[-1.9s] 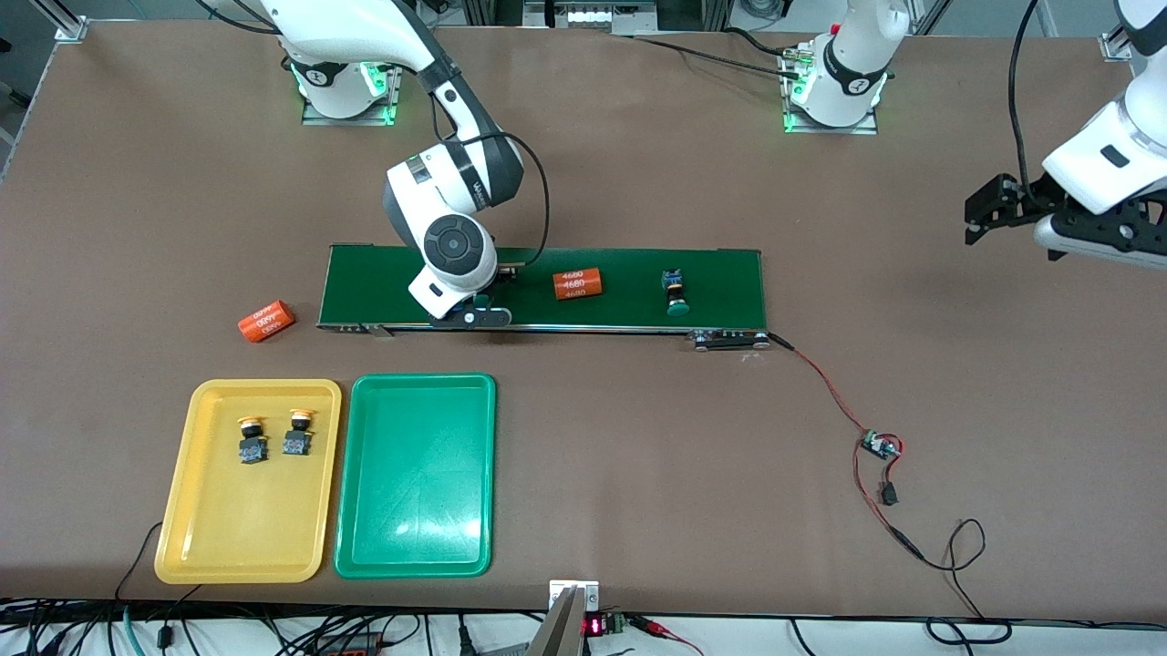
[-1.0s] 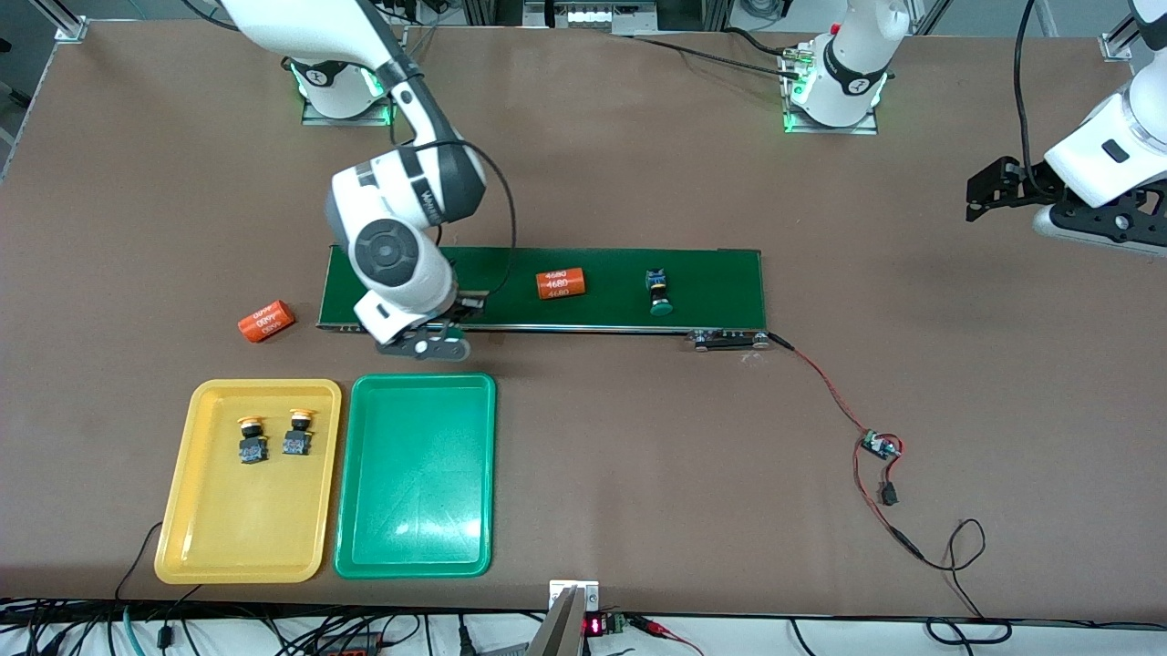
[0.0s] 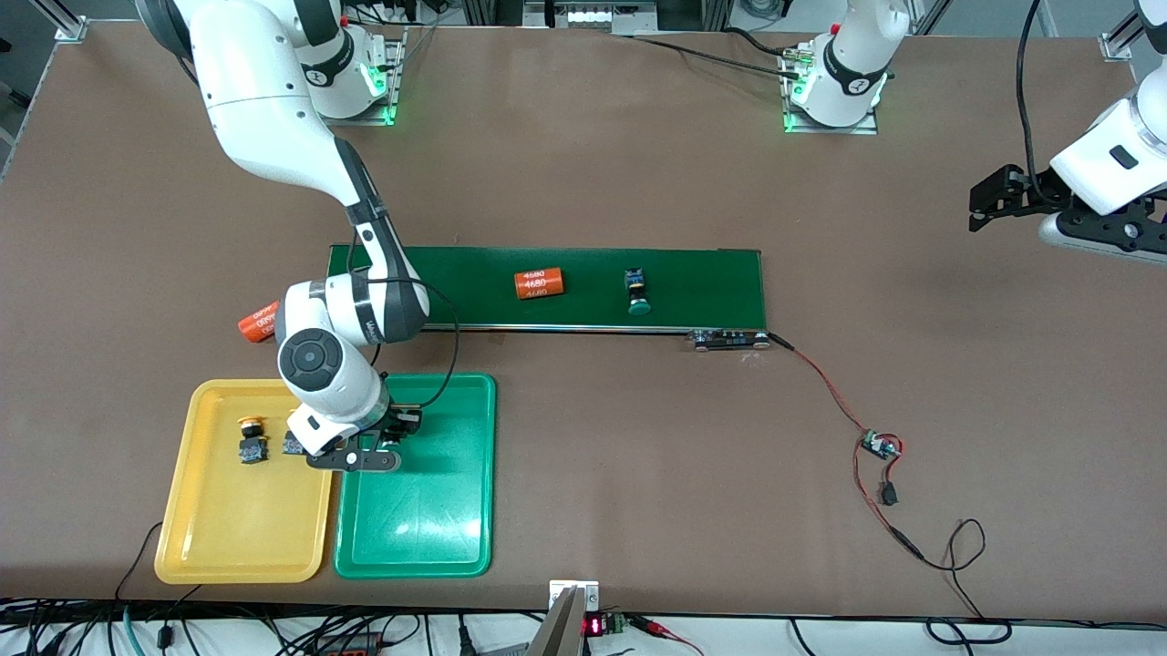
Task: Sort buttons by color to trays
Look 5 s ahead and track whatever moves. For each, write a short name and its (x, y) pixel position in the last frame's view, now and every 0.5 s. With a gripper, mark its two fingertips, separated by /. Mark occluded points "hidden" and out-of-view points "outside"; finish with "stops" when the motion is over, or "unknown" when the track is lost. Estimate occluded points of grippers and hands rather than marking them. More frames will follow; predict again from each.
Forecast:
green push button: (634, 292) (625, 292) (615, 292) (604, 292) (595, 292) (584, 292) (574, 292) (563, 292) (558, 292) hidden hidden
orange cylinder: (538, 282) (527, 282) (517, 282) (508, 282) (499, 282) (488, 282) (480, 282) hidden hidden hidden (435, 281)
robot's left gripper: (973, 226)/(1049, 240) (969, 228)/(1045, 242) (955, 229)/(1031, 242) (936, 246)/(1009, 260) (945, 255)/(1019, 262) (948, 241)/(1023, 250) (945, 235)/(1019, 244) (944, 239)/(1017, 247) (951, 239)/(1026, 246) (949, 251)/(1024, 259) (941, 268)/(1015, 276)
robot's right gripper: (377, 432)/(400, 433) (363, 438)/(405, 440) (356, 404)/(411, 407) (393, 324)/(449, 327) (412, 294)/(467, 303) (443, 283)/(496, 290) (447, 280)/(500, 287) (460, 276)/(513, 283) (487, 264)/(538, 271) (505, 273)/(555, 281) (514, 287)/(555, 293)

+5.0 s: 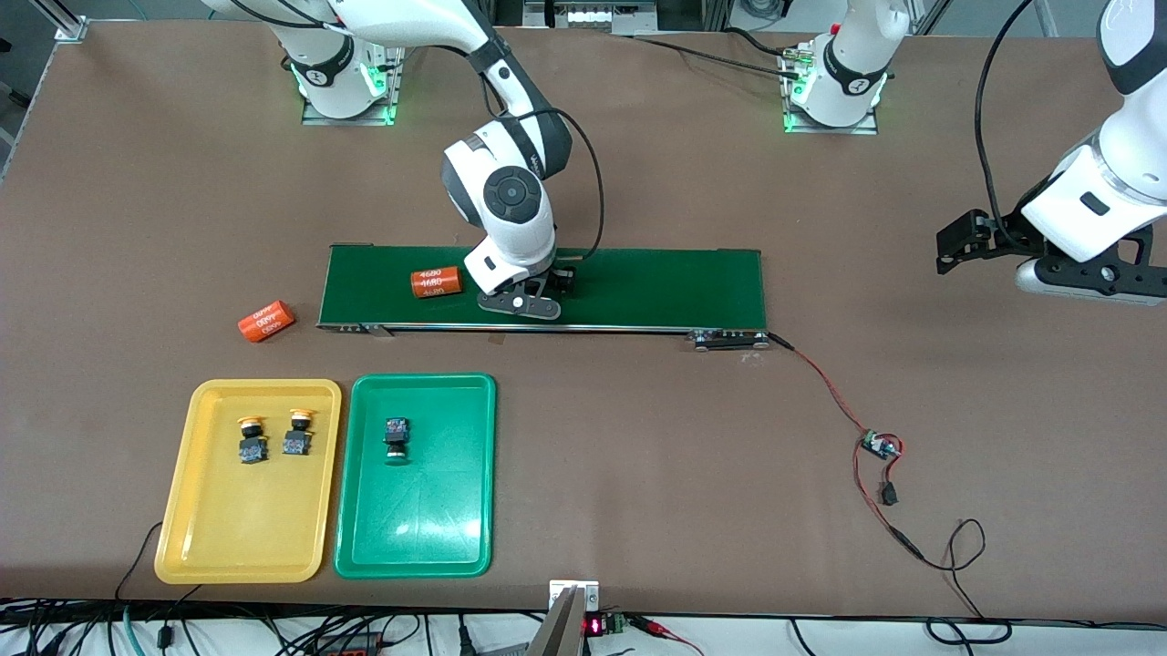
orange cylinder: (436, 281) (425, 281) (414, 282) hidden hidden hidden hidden (357, 282) hidden (337, 284) (325, 288)
robot's right gripper: (514, 287)/(555, 293) (529, 293)/(546, 296) (476, 354)/(494, 358) (422, 409)/(440, 412) (418, 421)/(436, 424) (413, 427)/(431, 429) (412, 432)/(430, 434) (413, 440)/(434, 441) (392, 441)/(443, 445) (281, 416)/(343, 419) (103, 340)/(172, 344)

